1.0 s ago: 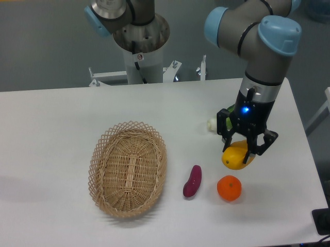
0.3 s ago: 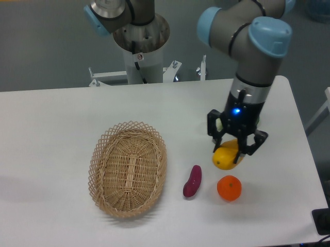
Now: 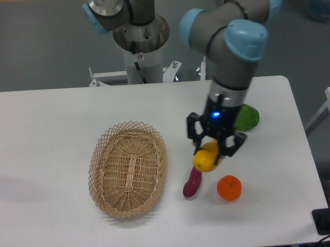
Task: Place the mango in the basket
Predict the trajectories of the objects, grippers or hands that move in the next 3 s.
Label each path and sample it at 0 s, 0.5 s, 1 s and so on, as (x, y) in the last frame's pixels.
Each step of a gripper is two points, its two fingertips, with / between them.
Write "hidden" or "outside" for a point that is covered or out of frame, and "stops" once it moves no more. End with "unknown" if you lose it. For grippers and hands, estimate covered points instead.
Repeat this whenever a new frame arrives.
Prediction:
yellow mango: (208, 156) (163, 162) (137, 166) (128, 168) (124, 169) stops
black two-finger gripper: (196, 153)/(217, 163) (151, 158)/(170, 168) (126, 162)/(143, 172) (118, 165)/(132, 175) (132, 161)/(148, 173) (163, 152)/(185, 168) (195, 143)/(223, 162)

